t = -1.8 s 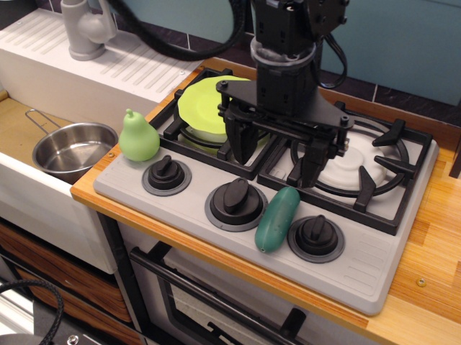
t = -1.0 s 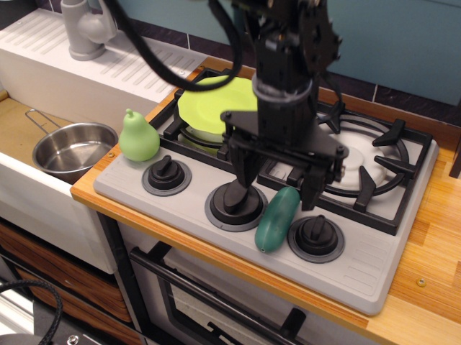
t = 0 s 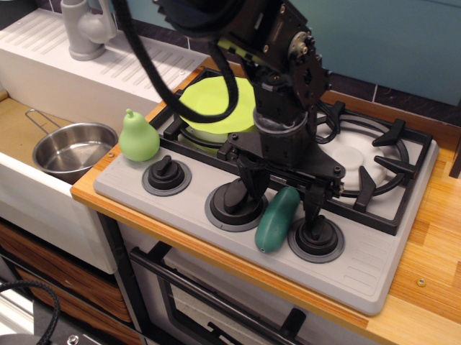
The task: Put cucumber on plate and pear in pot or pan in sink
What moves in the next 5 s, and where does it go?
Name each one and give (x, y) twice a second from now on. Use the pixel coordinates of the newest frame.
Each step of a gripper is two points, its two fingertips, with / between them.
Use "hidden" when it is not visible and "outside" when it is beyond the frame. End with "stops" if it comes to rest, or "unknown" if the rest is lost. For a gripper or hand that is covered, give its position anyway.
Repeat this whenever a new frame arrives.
dark green toy cucumber: (277, 219) (277, 219) (277, 221) (284, 224) (295, 187) (280, 113) (250, 91) (218, 83) (214, 89) stops
black robot gripper: (257, 200)/(310, 221) (263, 197)/(316, 217) (265, 205)/(306, 219) (272, 211)/(308, 222) (282, 173)/(320, 185) (272, 100)/(305, 112) (247, 80)/(274, 91) (216, 72)/(240, 82) (204, 70)/(236, 81) (208, 64)/(249, 77) (214, 51)/(261, 65)

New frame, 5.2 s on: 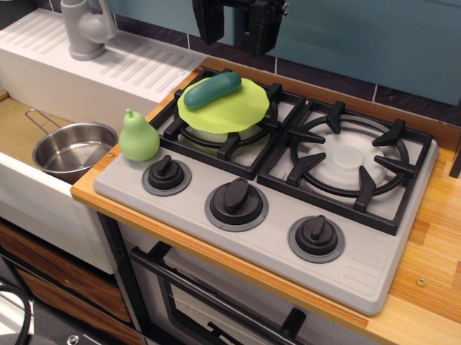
black robot gripper: (211, 43)/(259, 56) (203, 46)/(251, 60) (163, 59)/(211, 78) (142, 77)/(187, 98) (123, 80)/(166, 104) (109, 88)/(154, 111) (111, 105)/(156, 129) (114, 117)/(158, 138) (117, 129)/(159, 148) (117, 135)/(152, 150) (115, 137)/(139, 146)

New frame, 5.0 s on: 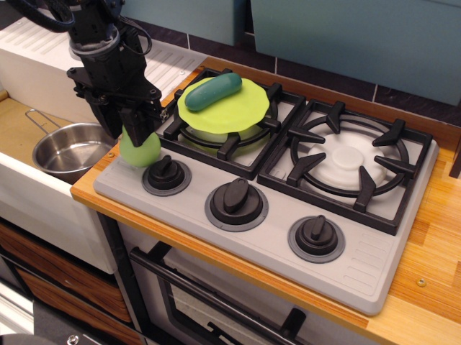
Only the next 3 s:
light green toy pear: (138, 144) (136, 133) (109, 118) (79, 110) (58, 130) (74, 136) (84, 137)
black robot gripper: (115, 137)/(139, 146) (112, 125)/(135, 134) (84, 109)/(103, 118) (53, 101)/(68, 108) (31, 126)/(45, 132) (25, 116)/(50, 127) (15, 98)/(48, 110)

